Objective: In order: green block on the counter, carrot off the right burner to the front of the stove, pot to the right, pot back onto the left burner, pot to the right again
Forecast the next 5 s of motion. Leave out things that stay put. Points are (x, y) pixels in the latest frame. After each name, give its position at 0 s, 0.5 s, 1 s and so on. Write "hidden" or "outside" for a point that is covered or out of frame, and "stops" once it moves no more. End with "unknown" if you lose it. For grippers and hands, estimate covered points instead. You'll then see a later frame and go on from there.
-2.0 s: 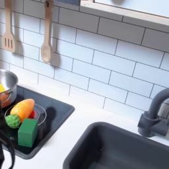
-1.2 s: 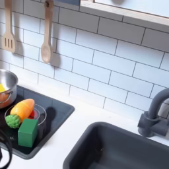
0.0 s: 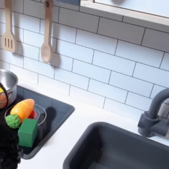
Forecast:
gripper: outside outside outside outside outside outside (8, 116) (16, 115) (28, 116) (34, 116) (34, 117)

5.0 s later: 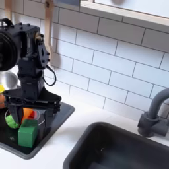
green block: (28, 133) (28, 133) (28, 133) (27, 133) (27, 133) (25, 133) (25, 133) (27, 133) (27, 129) (29, 128) (32, 129)
gripper: (34, 117) (33, 118) (29, 122) (26, 126) (24, 129) (25, 131) (25, 130) (26, 131) (28, 126) (26, 125) (30, 125)

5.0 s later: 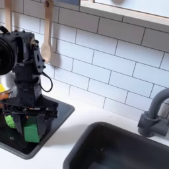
green block: (32, 129) (38, 130) (44, 134) (50, 138) (56, 141) (55, 142) stops
gripper: (30, 125) (37, 127) (44, 131) (54, 135) (56, 139) (55, 140) (53, 139) (52, 141) (51, 140) (53, 133) (48, 128)

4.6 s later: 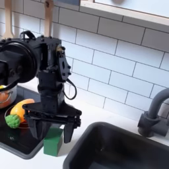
gripper: (53, 133) (46, 127) (33, 123) (26, 118) (23, 108) (16, 107) (12, 104) (10, 106) (8, 104) (10, 105) (14, 105)

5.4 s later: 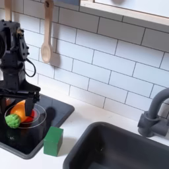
orange toy carrot: (20, 113) (20, 113) (20, 113) (20, 113) (20, 113) (20, 114) (20, 113) (21, 112) (27, 117) (29, 120) (27, 120)
gripper: (15, 106) (17, 105) (21, 105) (21, 110) (21, 111) (21, 111) (22, 112) (24, 106) (29, 114) (31, 117) (29, 117)

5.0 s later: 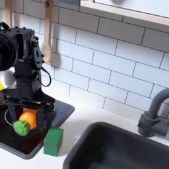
orange toy carrot: (27, 120) (26, 123) (23, 126) (22, 127) (21, 128) (22, 127) (23, 127) stops
gripper: (29, 117) (28, 120) (26, 123) (23, 124) (22, 125) (22, 125) (25, 117) (24, 113) (20, 103) (9, 99) outside

